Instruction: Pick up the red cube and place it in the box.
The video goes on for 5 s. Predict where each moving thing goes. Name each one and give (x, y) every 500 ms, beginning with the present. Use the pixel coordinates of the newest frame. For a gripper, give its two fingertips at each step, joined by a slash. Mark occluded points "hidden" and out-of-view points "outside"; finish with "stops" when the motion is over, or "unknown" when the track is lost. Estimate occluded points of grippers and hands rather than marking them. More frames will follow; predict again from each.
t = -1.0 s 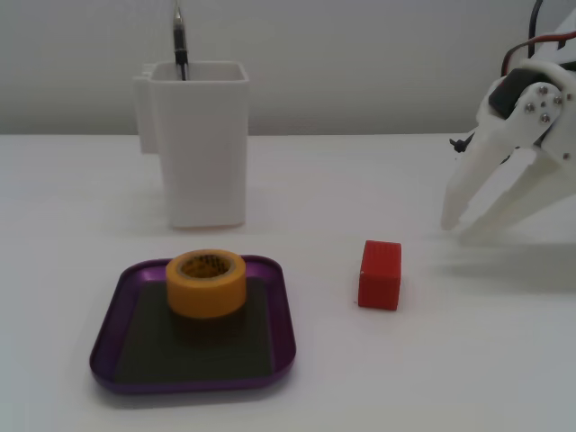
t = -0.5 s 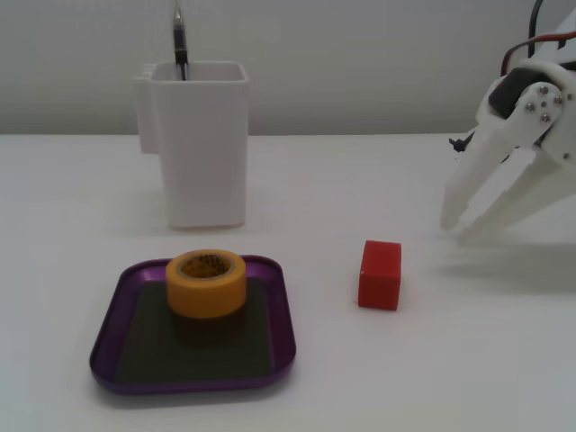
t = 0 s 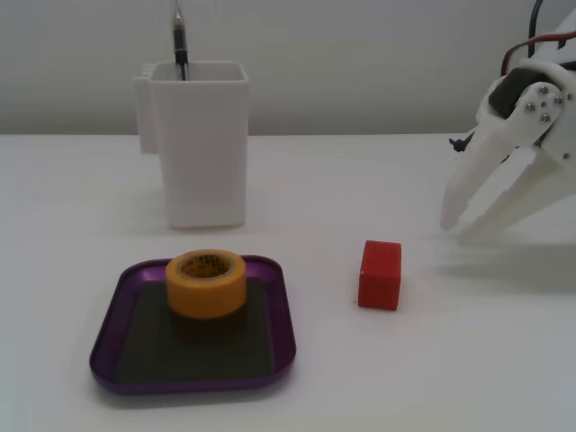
red block: (380, 274) (380, 274) (380, 274) (380, 274) (391, 272) (402, 269) (404, 262) (336, 261) (182, 337) (182, 316) (194, 308)
purple square tray: (194, 323) (194, 323) (194, 323) (194, 323) (194, 323) (194, 323) (194, 323) (194, 323) (194, 319) (193, 304) (197, 299)
orange tape roll: (206, 283) (206, 283) (206, 283) (206, 283) (206, 283) (206, 283) (206, 283) (206, 283) (206, 281) (204, 269) (204, 264)
white robot gripper: (446, 227)/(461, 240) (446, 227)/(461, 240) (406, 180)/(438, 212) (348, 140)/(445, 174) (360, 187)/(443, 209) (371, 233)/(440, 244) (369, 265)/(431, 264) (288, 265)/(367, 255) (138, 344)/(214, 343) (143, 320)/(210, 326) (157, 313)/(222, 318)

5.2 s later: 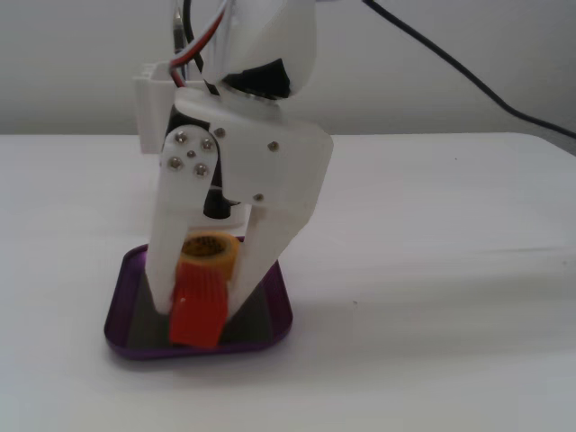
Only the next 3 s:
red block: (199, 305) (202, 275) (187, 238) (192, 270) (197, 302) stops
white robot gripper: (163, 311)/(227, 315) (168, 281)/(228, 288) (157, 242)/(212, 253) (149, 256)/(224, 267) (142, 270)/(236, 282) outside outside

